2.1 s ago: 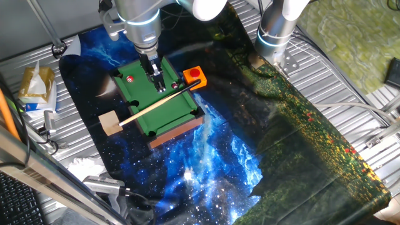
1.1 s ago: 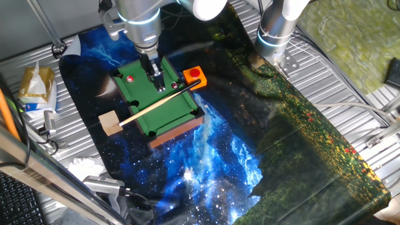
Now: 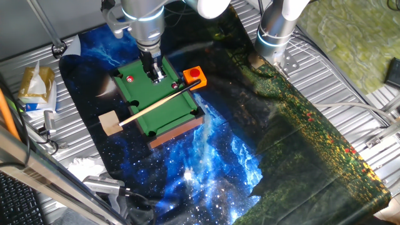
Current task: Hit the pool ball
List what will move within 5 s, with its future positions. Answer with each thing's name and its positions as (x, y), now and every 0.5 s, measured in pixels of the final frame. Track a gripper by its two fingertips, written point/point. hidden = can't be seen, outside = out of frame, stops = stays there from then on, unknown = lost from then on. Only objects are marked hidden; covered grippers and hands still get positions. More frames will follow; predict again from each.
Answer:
gripper: (155, 84)/(154, 83) (154, 84)/(154, 84) (154, 84)/(154, 84) (156, 86)/(153, 81) (158, 88)/(151, 79) (158, 88)/(151, 79) (155, 84)/(154, 83) (155, 85)/(155, 85) (159, 94)/(152, 85) (161, 100)/(152, 89) (161, 104)/(153, 92)

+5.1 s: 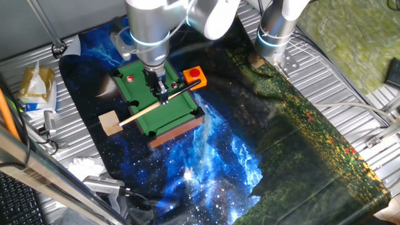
wooden pool cue with black handle: (161, 103) (161, 103) (161, 103) (161, 103) (159, 99) (158, 96) (158, 92) (159, 88) stops
gripper: (161, 104)/(153, 93) (161, 107)/(156, 98) (162, 108)/(157, 101) (161, 106)/(158, 102) (159, 102)/(157, 100) (158, 98)/(156, 95) (156, 95)/(155, 92) (157, 91)/(156, 88) stops

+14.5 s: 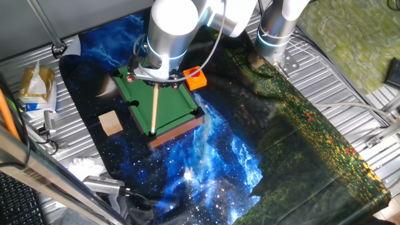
wooden pool cue with black handle: (156, 86) (156, 86) (156, 86) (156, 85) (156, 86) (156, 88) (154, 81) (147, 63) (140, 46) (130, 39) (130, 39)
gripper: (158, 88)/(154, 87) (158, 87)/(154, 87) (158, 88)/(154, 87) (158, 87)/(154, 87) (158, 88)/(154, 87) (158, 88)/(155, 87) (158, 87)/(155, 86) (153, 72)/(149, 72) (142, 53)/(139, 52) (131, 45)/(128, 45) (131, 45)/(127, 45)

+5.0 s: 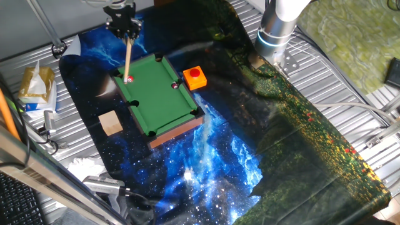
wooden pool cue with black handle: (130, 39) (131, 40) (131, 41) (131, 41) (131, 39) (131, 33) (130, 23) (131, 22) (132, 26) (133, 30) (134, 34)
gripper: (131, 44)/(128, 44) (131, 44)/(128, 44) (131, 45)/(128, 43) (131, 45)/(128, 43) (132, 44)/(129, 42) (132, 35)/(129, 35) (131, 25)/(128, 25) (132, 29)/(129, 28) (133, 32)/(130, 31) (133, 35)/(130, 35) (135, 40)/(132, 39)

